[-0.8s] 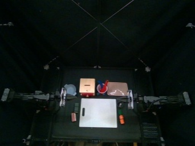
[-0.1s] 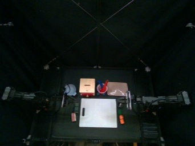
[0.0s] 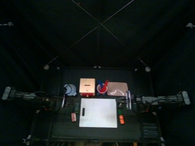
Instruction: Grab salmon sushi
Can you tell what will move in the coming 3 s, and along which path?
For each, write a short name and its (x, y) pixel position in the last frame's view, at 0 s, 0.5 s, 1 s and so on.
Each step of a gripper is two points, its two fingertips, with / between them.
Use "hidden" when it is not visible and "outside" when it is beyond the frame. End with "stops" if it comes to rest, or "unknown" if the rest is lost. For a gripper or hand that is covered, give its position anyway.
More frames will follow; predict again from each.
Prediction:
robot's left gripper: (77, 100)/(76, 105) (75, 110)/(76, 112) (74, 112)/(76, 114) (70, 111)/(75, 112) (69, 113)/(75, 114) (72, 116)/(78, 117) (70, 114)/(76, 115)

